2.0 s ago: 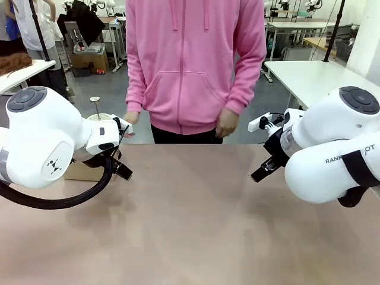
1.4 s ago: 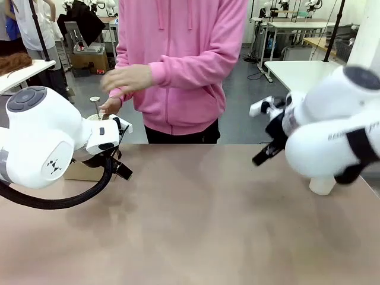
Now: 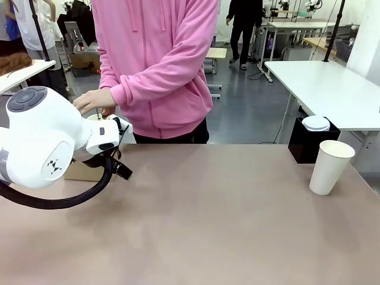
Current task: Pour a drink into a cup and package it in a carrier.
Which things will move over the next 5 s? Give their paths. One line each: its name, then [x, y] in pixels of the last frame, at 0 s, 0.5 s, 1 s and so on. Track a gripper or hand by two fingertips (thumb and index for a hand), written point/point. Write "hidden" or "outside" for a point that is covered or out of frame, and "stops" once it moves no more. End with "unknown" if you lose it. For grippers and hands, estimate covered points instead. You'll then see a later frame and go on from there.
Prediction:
white paper cup: [330, 167] [330, 167] [330, 167] [330, 167] [330, 167] [328, 167] [325, 166] [322, 165] [321, 163] [327, 157] [270, 129]
glass French press: [102, 132] [102, 132] [102, 132] hidden hidden hidden [137, 114] [151, 89] [140, 89] [135, 96] [142, 92]
hand on the left: [102, 109]/[105, 115] [102, 110]/[105, 115] outside outside outside outside [138, 93]/[136, 101] [150, 65]/[146, 73] [133, 64]/[130, 70] [128, 69]/[126, 78] [137, 65]/[134, 73]
hand on the right: [81, 113]/[74, 109] [82, 115]/[74, 110] [87, 119]/[78, 115] [88, 121]/[80, 116] [90, 121]/[81, 117] [102, 115]/[92, 112] [131, 98]/[121, 96] [152, 67]/[140, 67] [141, 64]/[129, 65] [134, 71]/[122, 72] [145, 66]/[133, 66]
robot's right gripper: outside [373, 125]/outside [377, 130]/outside [373, 155]/[379, 169] [354, 161]/[358, 175] [341, 163]/[342, 177] [332, 160]/[331, 172] [317, 162]/[314, 172] [310, 161]/[308, 169] [316, 155]/[312, 162] [265, 128]/[258, 132]

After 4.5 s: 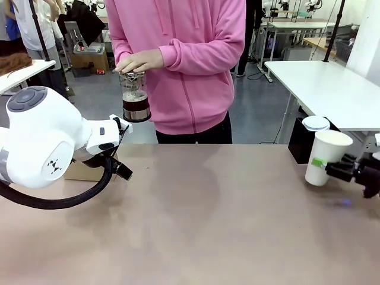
white paper cup: [327, 157] [270, 129] [242, 135] [236, 137] stops
glass French press: [135, 96] [142, 92] [171, 91] [204, 96] [212, 103] [215, 105] [216, 104] [218, 104] [218, 107] [208, 109] [168, 114]
hand on the left: [128, 69]/[126, 78] [137, 65]/[134, 73] [164, 67]/[159, 77] [197, 75]/[194, 85] [216, 77]/[208, 88] [230, 77]/[217, 89] [236, 80]/[223, 89] [237, 81]/[228, 89] [237, 83]/[225, 91] [208, 85]/[202, 95] [163, 94]/[161, 102]
hand on the right: [134, 71]/[122, 72] [145, 66]/[133, 66] [176, 62]/[171, 63] [204, 61]/[214, 69] [217, 72]/[232, 81] [225, 75]/[238, 91] [228, 78]/[242, 95] [230, 80]/[245, 98] [229, 81]/[244, 97] [206, 77]/[219, 87] [165, 88]/[164, 89]
robot's right gripper: [316, 155]/[312, 162] [265, 128]/[258, 132] [230, 137]/[221, 140] stops

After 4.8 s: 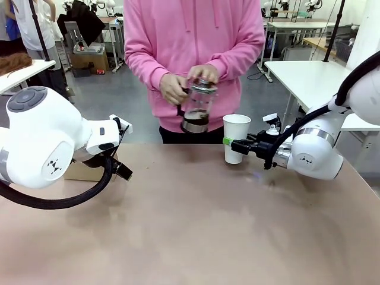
white plastic lid: hidden hidden hidden hidden hidden hidden [265, 86] [239, 118] [239, 120] stops
glass French press: [198, 106] [122, 126] [103, 132] [99, 133] stops
hand on the left: [188, 88]/[186, 97] [125, 103]/[123, 110] [110, 109]/[113, 115] [133, 133]/[130, 138] [165, 140]/[161, 145] [201, 132]/[205, 135] [226, 128]/[224, 158] [226, 126]/[226, 159] [227, 127]/[229, 156] [208, 125]/[212, 149] [160, 120]/[165, 136]
hand on the right: [188, 78]/[195, 80] [130, 103]/[118, 102] [115, 110]/[104, 109] [201, 114]/[203, 119] [284, 104]/[297, 106] [307, 113]/[313, 120] [264, 77]/[267, 85] [233, 106]/[233, 118] [228, 113]/[228, 123] [226, 119]/[228, 127] [231, 122]/[233, 129]

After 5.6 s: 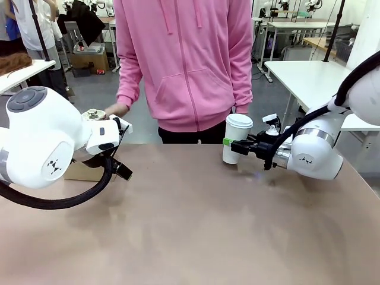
white paper cup: [236, 140] [236, 138] [239, 111] [244, 74] [249, 66] stops
white plastic lid: [239, 121] [240, 118] [243, 87] [248, 43] [253, 31] [252, 32] stops
glass French press: [99, 133] [106, 131] [152, 120] [217, 103] [259, 88] hidden hidden hidden hidden hidden hidden
hand on the left: [103, 113]/[108, 119] [111, 112]/[117, 118] [151, 102]/[153, 109] [207, 89]/[205, 98] [240, 83]/[239, 91] outside outside outside outside outside outside
hand on the right: [236, 126]/[239, 131] [243, 128]/[246, 132] [244, 125]/[247, 129] [242, 120]/[245, 123] outside outside outside outside outside outside outside
robot's left gripper: [129, 178]/[109, 165] [129, 178]/[109, 165] [129, 178]/[109, 165] [129, 178]/[110, 165] [129, 178]/[110, 165] [129, 178]/[110, 165] [129, 177]/[109, 164] [121, 142]/[97, 131] [102, 100]/[71, 96] [87, 98]/[56, 97] [88, 100]/[58, 100]
robot's right gripper: [232, 137]/[223, 141] [232, 137]/[223, 141] [234, 112]/[224, 114] [238, 71]/[225, 73] [243, 66]/[229, 69] stops

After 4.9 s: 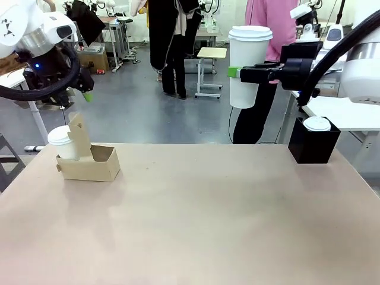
brown cardboard cup carrier: [88, 159] [88, 159] [88, 159] [88, 159] [88, 158] [88, 157] [88, 153] [98, 142] [129, 156] [162, 186] [176, 200]
white lidded paper cup: [68, 150] [68, 150] [68, 150] [68, 150] [67, 150] [67, 150] [67, 145] [74, 132] [106, 145] [141, 175] [157, 191]
hand on the left: outside outside outside [207, 90]/[204, 92] [196, 91]/[193, 94] [184, 92]/[182, 95] [184, 93]/[182, 96] [175, 100]/[172, 102] outside outside [157, 115]/[155, 118]
hand on the right: outside outside outside [259, 85]/[261, 88] outside outside outside [223, 102]/[225, 106] [219, 103]/[220, 107] [216, 110]/[216, 113] [225, 121]/[225, 124]
robot's left gripper: [90, 99]/[59, 98] [87, 106]/[58, 107] [91, 115]/[63, 117] [87, 122]/[71, 123] [81, 123]/[76, 123] [78, 123]/[78, 123] [79, 123]/[78, 123] [84, 95]/[84, 95] [124, 108]/[123, 108] [168, 147]/[167, 147] [179, 162]/[178, 162]

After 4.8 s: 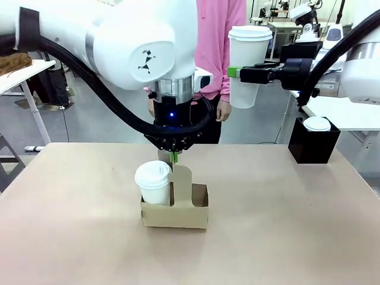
white paper cup: [247, 68] [247, 68] [247, 69] [249, 87] [246, 115] [239, 134] [222, 146] [206, 160] [202, 167] [201, 179] [202, 186]
white plastic lid: [251, 33] [251, 33] [251, 35] [252, 53] [249, 83] [242, 104] [226, 116] [208, 132] [204, 140] [202, 153] [201, 163]
hand on the left: [157, 115]/[155, 118] outside [162, 122]/[159, 126] [155, 137]/[152, 141] [153, 142]/[149, 145] [152, 143]/[148, 146] [155, 141]/[151, 145] [165, 141]/[161, 145] stops
hand on the right: [218, 118]/[218, 121] [232, 124]/[233, 128] [233, 129]/[233, 133] [225, 134]/[224, 138] [223, 135]/[222, 139] [225, 136]/[225, 140] [236, 134]/[238, 139] [242, 134]/[244, 138] [242, 135]/[245, 140] [241, 138]/[244, 142] [240, 139]/[245, 142]
robot's left gripper: [176, 159]/[176, 159] [181, 164]/[181, 164] [192, 162]/[170, 162] [191, 143]/[160, 144] [147, 121]/[123, 119] [126, 124]/[106, 118] [109, 128]/[100, 123] [74, 146]/[82, 136] [52, 169]/[69, 156] [46, 174]/[65, 161] [46, 174]/[65, 161]
robot's right gripper: [241, 68]/[228, 71] [241, 68]/[228, 71] [241, 68]/[228, 71] [241, 87]/[231, 90] [232, 123]/[231, 126] [229, 130]/[228, 134] [208, 143]/[211, 151] [191, 157]/[197, 166] [186, 163]/[193, 173] [185, 177]/[194, 188] [187, 190]/[197, 203]

